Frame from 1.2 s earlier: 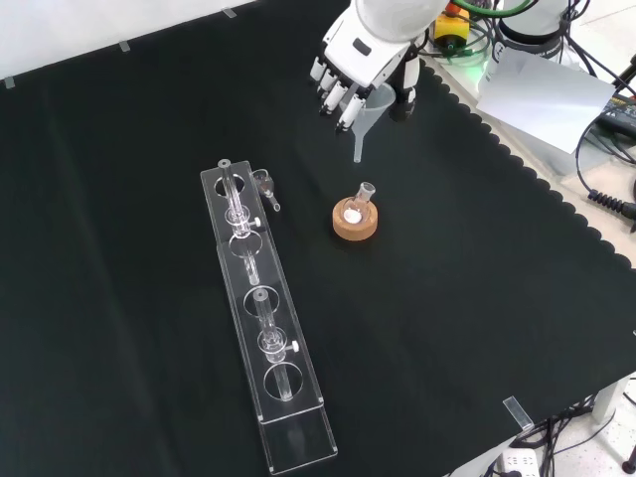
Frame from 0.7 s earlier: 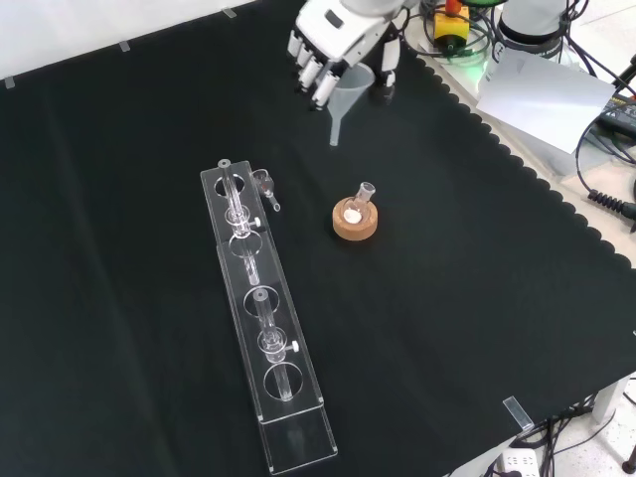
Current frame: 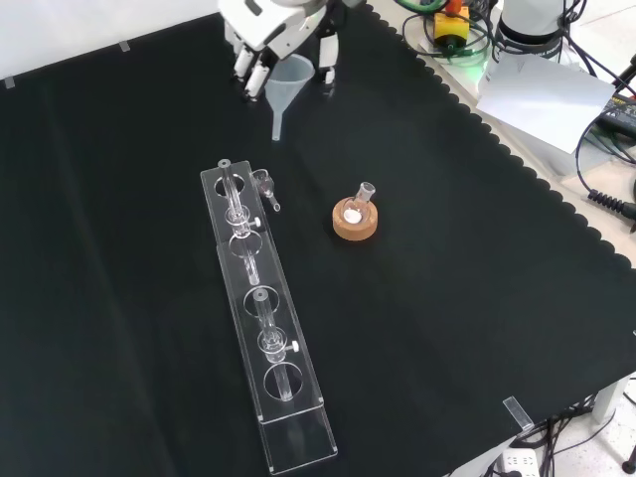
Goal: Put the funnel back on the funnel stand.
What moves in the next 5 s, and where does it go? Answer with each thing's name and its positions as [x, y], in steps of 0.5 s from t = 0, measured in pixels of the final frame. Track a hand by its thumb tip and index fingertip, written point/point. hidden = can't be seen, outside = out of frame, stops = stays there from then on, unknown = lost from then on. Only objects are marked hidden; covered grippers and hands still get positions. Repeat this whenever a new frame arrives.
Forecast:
translucent plastic funnel: [286, 84] [246, 104] [223, 116] [213, 120] [220, 125] [228, 130] [235, 137] [233, 144] [230, 155] [223, 174] [225, 172]
white five-fingered robot hand: [324, 91]/[249, 102] [285, 113]/[212, 123] [261, 126]/[186, 137] [251, 131]/[176, 141] [258, 133]/[184, 145] [266, 137]/[193, 151] [274, 144]/[201, 159] [271, 152]/[198, 167] [266, 159]/[184, 174] [246, 166]/[153, 176] [266, 142]/[166, 148]

